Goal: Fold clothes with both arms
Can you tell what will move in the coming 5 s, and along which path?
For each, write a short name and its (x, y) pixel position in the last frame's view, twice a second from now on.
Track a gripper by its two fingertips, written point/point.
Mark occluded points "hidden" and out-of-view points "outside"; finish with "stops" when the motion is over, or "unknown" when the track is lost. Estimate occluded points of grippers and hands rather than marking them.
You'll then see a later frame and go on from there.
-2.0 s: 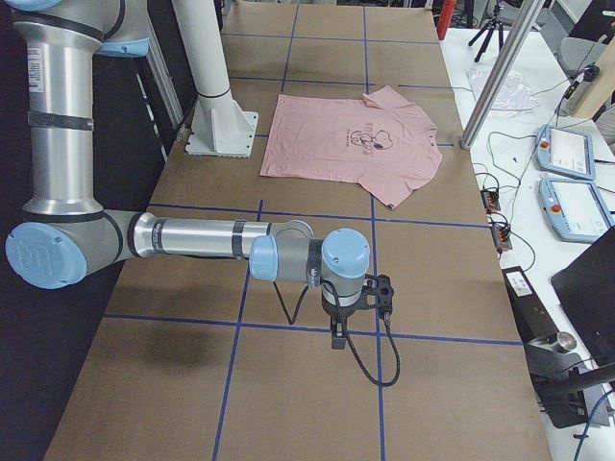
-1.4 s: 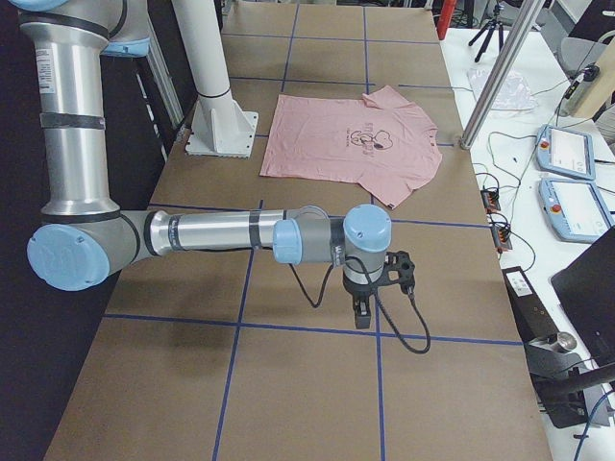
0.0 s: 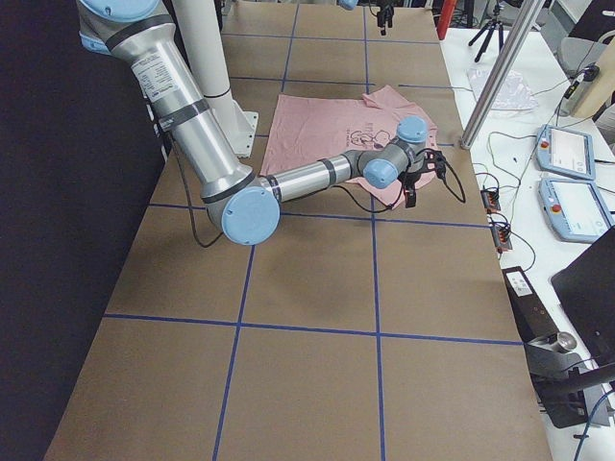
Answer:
robot's left gripper: (389, 30)/(382, 37) (392, 33)/(386, 41) (393, 33)/(388, 40) (393, 33)/(388, 40) (393, 33)/(388, 40) (393, 32)/(387, 40) (392, 33)/(387, 40) (393, 33)/(388, 40) (393, 42)/(390, 50) (383, 72)/(384, 80) (382, 83)/(384, 93)
robot's right gripper: (404, 185)/(408, 206) (395, 190)/(398, 209) (392, 196)/(394, 214) (392, 201)/(393, 212) (395, 198)/(395, 198) (396, 169)/(396, 170) (399, 148)/(399, 148) (402, 145)/(403, 146) (398, 134)/(402, 149) (396, 137)/(399, 155) (398, 154)/(403, 173)

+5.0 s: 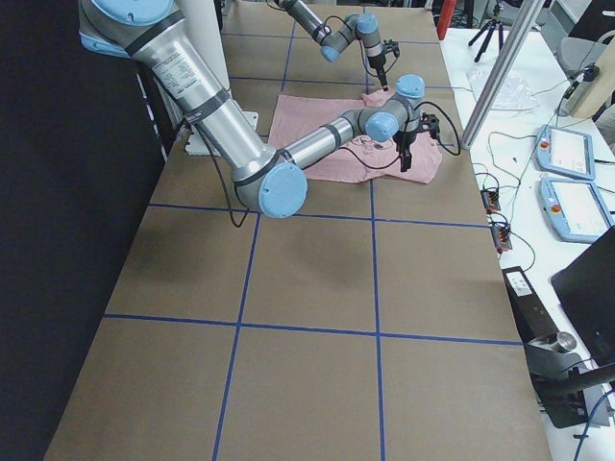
robot's left gripper: (382, 83)/(384, 93) (382, 86)/(385, 95) (384, 87)/(386, 95) (387, 91)/(387, 92) (393, 87)/(393, 87) (400, 101)/(400, 101) (399, 109)/(399, 110) (396, 103)/(401, 111) (377, 92)/(381, 101) (357, 76)/(359, 85) (347, 71)/(349, 80)
robot's right gripper: (398, 154)/(403, 173) (398, 156)/(403, 175) (398, 156)/(403, 175) (397, 159)/(402, 178) (397, 160)/(401, 179) (396, 159)/(401, 178) (395, 160)/(400, 179) (393, 157)/(397, 177) (368, 158)/(367, 177) (320, 161)/(316, 180) (285, 158)/(280, 175)

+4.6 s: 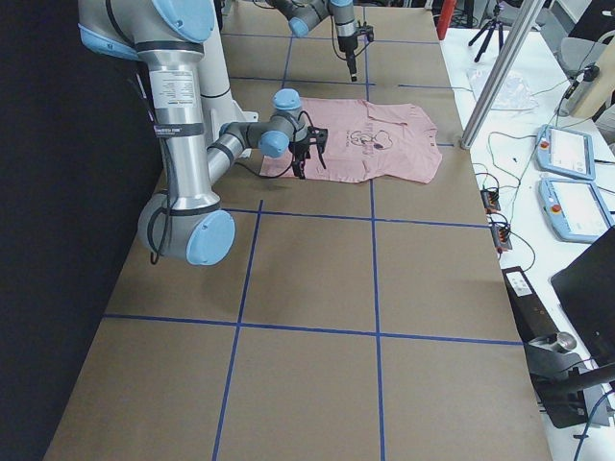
robot's left gripper: (352, 73)/(354, 83) (347, 70)/(349, 80) (347, 71)/(348, 80) (347, 71)/(348, 80) (347, 71)/(348, 80) (347, 71)/(348, 81) (343, 72)/(345, 82) (314, 81)/(318, 90) (290, 90)/(295, 100) (284, 91)/(289, 101) (282, 92)/(287, 102)
robot's right gripper: (309, 160)/(305, 178) (281, 159)/(275, 176) (272, 162)/(266, 179) (269, 165)/(263, 180) (267, 168)/(262, 181) (264, 174)/(263, 175) (265, 170)/(265, 170) (267, 164)/(266, 164) stops

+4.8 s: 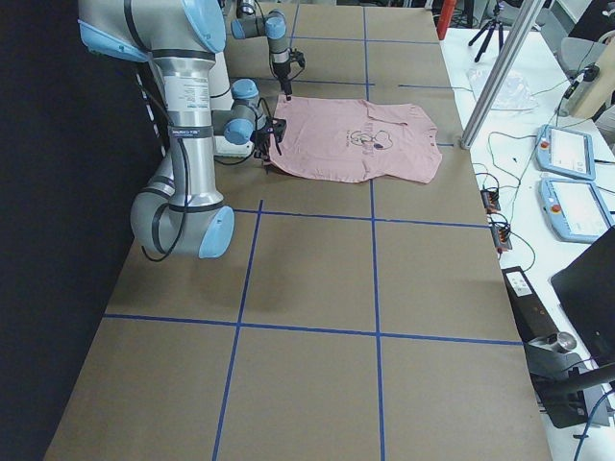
pink printed T-shirt: (352, 139) (352, 139) (352, 139) (352, 139) (352, 139) (348, 138) (337, 137) (326, 136) (331, 137) (342, 137) (349, 137)
robot's left gripper: (283, 91)/(288, 101) (282, 93)/(286, 102) (282, 96)/(285, 102) (282, 97)/(284, 101) (281, 99)/(281, 100) (278, 92)/(278, 92) (262, 80)/(262, 80) (252, 69)/(252, 69) (289, 73)/(289, 73) (329, 70)/(329, 71) (364, 77)/(364, 78)
robot's right gripper: (268, 161)/(267, 161) (268, 161)/(268, 161) (268, 160)/(268, 160) (269, 159)/(269, 160) (268, 159)/(268, 159) (268, 155)/(268, 155) (246, 145)/(246, 146) (237, 143)/(237, 143) (291, 141)/(291, 142) (352, 147)/(352, 148) (389, 155)/(389, 156)

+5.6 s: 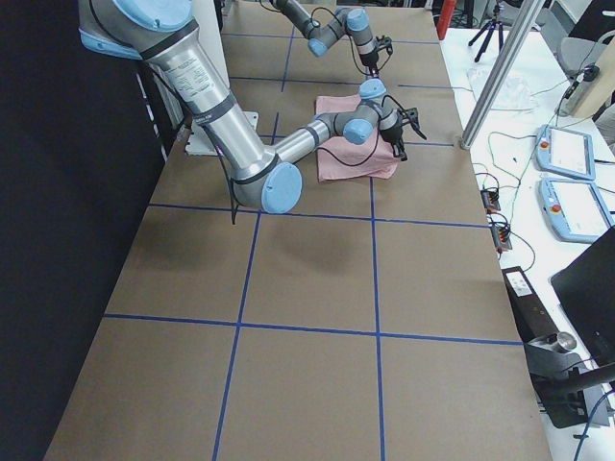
pink printed T-shirt: (357, 137) (359, 138) (359, 138) (359, 138) (359, 138) (359, 138) (359, 139) (358, 139) (350, 143) (330, 152) (310, 161)
robot's right gripper: (405, 161)/(405, 161) (405, 163)/(405, 163) (402, 159)/(402, 168) (373, 155)/(374, 174) (340, 162)/(338, 181) (329, 167)/(326, 185) (325, 170)/(324, 183) (323, 177)/(323, 178) (311, 179)/(311, 180) (271, 182)/(270, 182) (243, 177)/(243, 179)

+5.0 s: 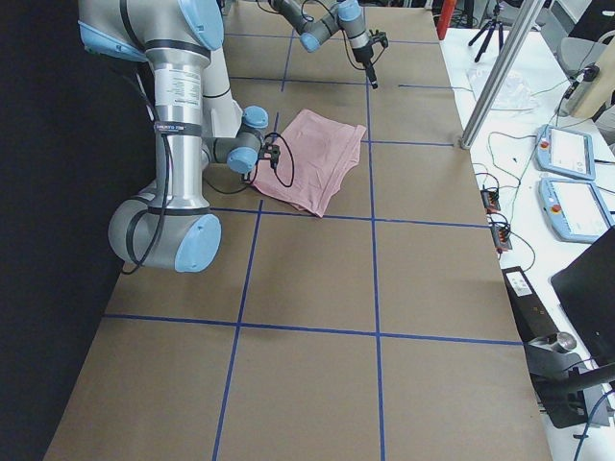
pink printed T-shirt: (309, 161) (309, 162) (308, 162) (308, 162) (308, 162) (309, 162) (310, 161) (325, 154) (339, 147) (350, 142) (351, 143)
robot's left gripper: (370, 81)/(373, 90) (346, 90)/(351, 99) (309, 103)/(317, 113) (301, 106)/(308, 116) (301, 107)/(307, 116) (304, 112)/(304, 113) (313, 109)/(313, 109) (344, 103)/(344, 103) (379, 102)/(379, 102) (396, 112)/(396, 112) (405, 116)/(405, 117)
robot's right gripper: (243, 176)/(243, 179) (267, 157)/(264, 174) (285, 150)/(281, 170) (287, 148)/(283, 169) (288, 148)/(284, 169) (288, 148)/(284, 169) (288, 148)/(284, 169) (290, 149)/(286, 170) stops

